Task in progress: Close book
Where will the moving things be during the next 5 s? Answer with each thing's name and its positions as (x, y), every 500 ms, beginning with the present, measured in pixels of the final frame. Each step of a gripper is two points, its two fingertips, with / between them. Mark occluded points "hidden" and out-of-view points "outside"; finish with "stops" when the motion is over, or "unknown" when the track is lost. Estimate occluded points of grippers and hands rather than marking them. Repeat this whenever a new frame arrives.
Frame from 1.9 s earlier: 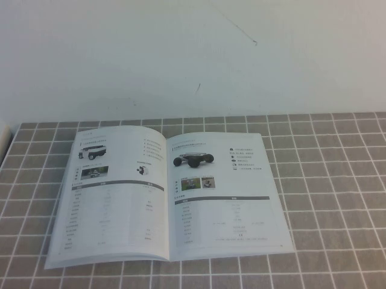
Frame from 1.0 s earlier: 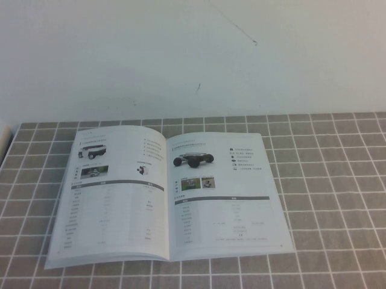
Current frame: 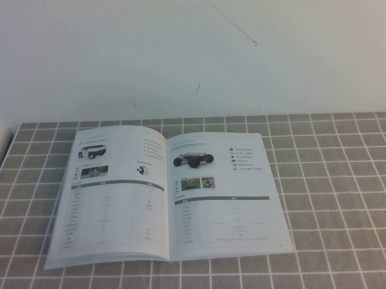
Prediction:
left gripper: outside outside outside outside (50, 213)/(53, 224) (75, 209)/(76, 219) (61, 177)/(63, 187) (54, 172)/(57, 181) (67, 178)/(69, 186) (79, 173)/(81, 181) (91, 162)/(93, 170)
right gripper: outside outside outside outside (252, 168)/(255, 177) (251, 179)/(257, 187) (251, 184)/(257, 191) stops

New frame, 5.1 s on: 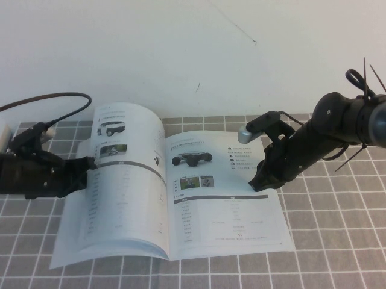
thin white printed book: (169, 191) (166, 188) (170, 190) (171, 191) (169, 193) (167, 195) (174, 190) (200, 183) (224, 188) (226, 196) (226, 196)
left gripper: (93, 160)/(96, 167) (104, 137)/(107, 145) (183, 146)/(184, 155) (112, 137)/(114, 148) (75, 147)/(77, 160) (67, 154)/(68, 162) (82, 154)/(83, 163) (135, 118)/(135, 127) (202, 151)/(203, 161) (212, 195)/(210, 203) (190, 183)/(189, 191)
right gripper: (249, 184)/(256, 191) (249, 182)/(255, 190) (249, 179)/(255, 187) (250, 146)/(256, 154) (251, 143)/(259, 153) (260, 125)/(270, 138) (254, 147)/(261, 155) (263, 121)/(269, 130) (276, 90)/(282, 100) (258, 138)/(263, 147) (233, 180)/(238, 193)

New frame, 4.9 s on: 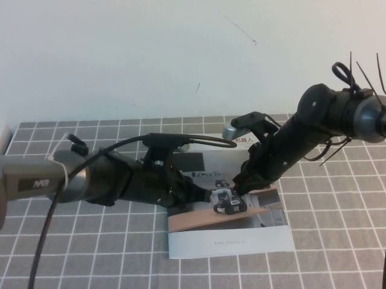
left gripper: (211, 193)/(210, 200) (106, 142)/(105, 155) (36, 136)/(35, 150) (17, 196)/(17, 209) outside outside outside outside outside outside outside

